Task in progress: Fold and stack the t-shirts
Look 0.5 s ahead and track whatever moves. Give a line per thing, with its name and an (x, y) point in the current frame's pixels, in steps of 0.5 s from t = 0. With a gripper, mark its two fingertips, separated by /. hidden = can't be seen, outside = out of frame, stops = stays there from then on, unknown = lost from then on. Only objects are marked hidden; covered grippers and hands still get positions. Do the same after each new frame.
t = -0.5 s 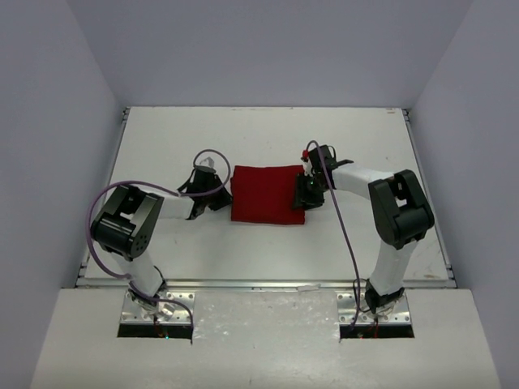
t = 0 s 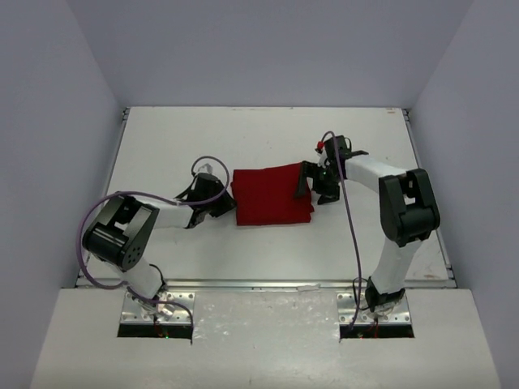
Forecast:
left gripper: (237, 205)/(235, 202) (213, 182)/(194, 170)
right gripper: (296, 197)/(319, 203) (316, 197)/(340, 202)

